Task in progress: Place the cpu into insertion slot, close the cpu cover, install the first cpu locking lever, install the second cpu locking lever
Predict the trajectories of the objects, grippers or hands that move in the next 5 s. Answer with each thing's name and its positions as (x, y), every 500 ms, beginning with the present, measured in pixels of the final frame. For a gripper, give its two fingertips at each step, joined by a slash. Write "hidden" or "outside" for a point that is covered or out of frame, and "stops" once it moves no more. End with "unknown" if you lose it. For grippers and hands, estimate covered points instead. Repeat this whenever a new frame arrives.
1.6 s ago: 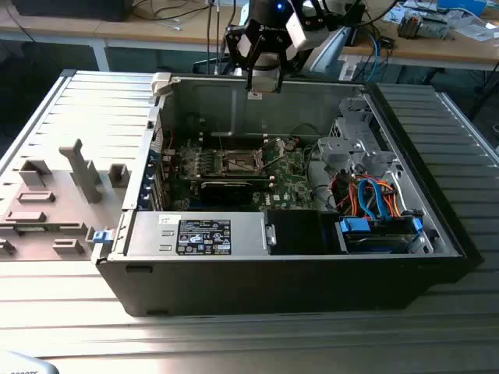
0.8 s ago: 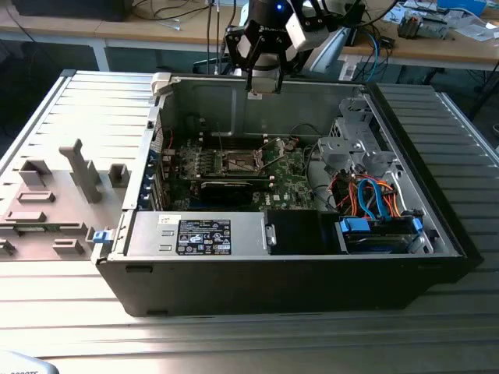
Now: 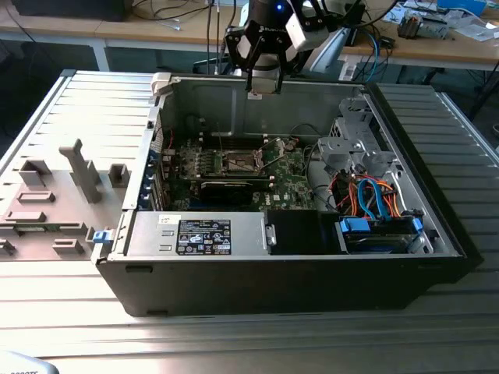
silver CPU chip: (264, 86) (263, 88) (263, 90) (263, 91) (263, 92) (263, 93) stops
gripper: (275, 92)/(250, 90) (275, 92)/(250, 91) (275, 93)/(250, 91) (274, 96)/(250, 95) (274, 98)/(250, 97) (274, 98)/(250, 97) stops

